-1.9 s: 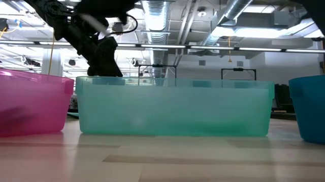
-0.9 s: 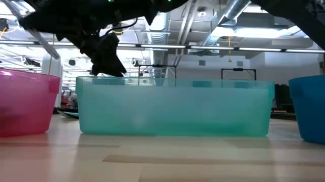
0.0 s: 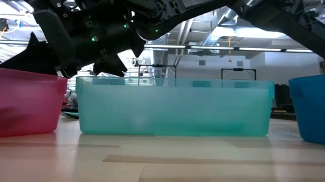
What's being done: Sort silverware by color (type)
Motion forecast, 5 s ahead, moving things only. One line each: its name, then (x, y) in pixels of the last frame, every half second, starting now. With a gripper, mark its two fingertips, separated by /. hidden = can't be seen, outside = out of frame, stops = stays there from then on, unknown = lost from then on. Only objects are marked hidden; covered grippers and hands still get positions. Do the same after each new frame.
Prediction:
robot's left gripper: (124, 75)/(127, 71) (127, 72)/(130, 67) (127, 72)/(130, 67) (127, 72)/(130, 68) (131, 62)/(135, 55) (130, 44)/(134, 39) (123, 47)/(127, 42) (127, 41)/(130, 35) (129, 33)/(132, 27) (131, 31)/(133, 24) (131, 35)/(133, 29)
robot's right gripper: outside outside outside outside (37, 37)/(43, 41) (95, 54)/(98, 56) (99, 53)/(102, 55) (124, 28)/(125, 31) outside/(199, 5) outside (208, 15)/(209, 22)

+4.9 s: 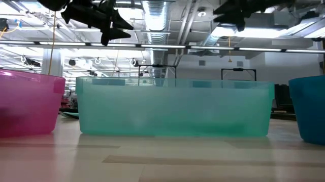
robot's left gripper: (130, 36)/(133, 29) (128, 44)/(130, 39) (128, 44)/(130, 39) (126, 50)/(129, 44) (130, 46)/(132, 40) (131, 35)/(134, 29) (134, 39)/(137, 33) (133, 36)/(136, 30) (134, 34)/(136, 28) (135, 32)/(137, 26) (132, 33)/(134, 27)
robot's right gripper: (212, 11)/(213, 19) (197, 26)/(199, 32) (196, 14)/(197, 20) (194, 12)/(195, 20) (194, 11)/(194, 19) (194, 16)/(195, 23) (197, 24)/(198, 31) (199, 28)/(202, 34) (199, 24)/(201, 30) stops

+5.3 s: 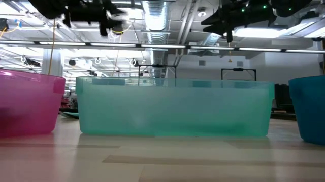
robot's left gripper: (126, 22)/(128, 15) (108, 15)/(111, 10) (105, 48)/(109, 41) (109, 57)/(113, 51) (120, 57)/(123, 51) (120, 60)/(122, 52) (120, 63)/(123, 56) (113, 72)/(118, 66) (109, 73)/(114, 67) (106, 74)/(111, 69) (105, 74)/(111, 69)
robot's right gripper: (200, 23)/(202, 30) (200, 22)/(202, 28) (202, 24)/(204, 30) (203, 33)/(205, 39) (203, 36)/(205, 42) (192, 47)/(194, 53) (173, 52)/(177, 58) (169, 85)/(175, 87) (155, 90)/(164, 91) (177, 114)/(185, 114) (184, 116)/(192, 116)

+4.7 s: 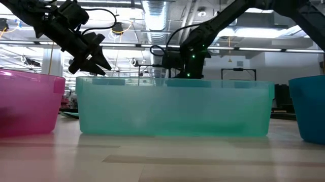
robot's right gripper: (181, 118)/(188, 117) (183, 112)/(191, 112) (172, 110)/(180, 111) (170, 110)/(178, 110) (171, 117)/(179, 117) (167, 117)/(175, 117) (161, 113)/(171, 114) (170, 117)/(180, 117) (177, 106)/(186, 106) (225, 102)/(232, 100) (228, 109)/(236, 109)

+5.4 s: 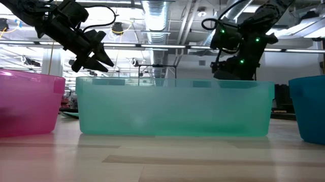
robot's right gripper: (222, 111)/(229, 111) (214, 107)/(222, 108) (213, 108)/(221, 109) (216, 114)/(224, 114) (214, 122)/(223, 122) (223, 125)/(226, 125) (212, 115)/(215, 115) (190, 86)/(192, 87) (154, 38)/(156, 40) outside outside

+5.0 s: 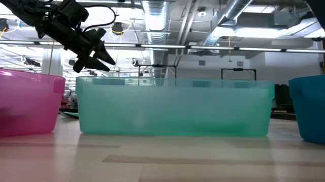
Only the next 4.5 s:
pink translucent bin: (29, 103) (29, 103) (29, 103) (29, 103) (29, 103) (33, 103) (35, 103) stops
robot's left gripper: (110, 70)/(115, 64) (109, 71)/(114, 65) (109, 71)/(114, 65) (109, 71)/(114, 66) (109, 71)/(114, 66) (109, 71)/(114, 66) (109, 71)/(114, 66) (109, 71)/(114, 66) (106, 71)/(111, 65) (104, 74)/(108, 68)
robot's right gripper: outside outside/(28, 3) outside outside/(1, 67) (2, 76)/(7, 77) (1, 87)/(8, 88) outside/(4, 91) outside/(15, 74) (121, 1)/(123, 5) (179, 20)/(180, 22)

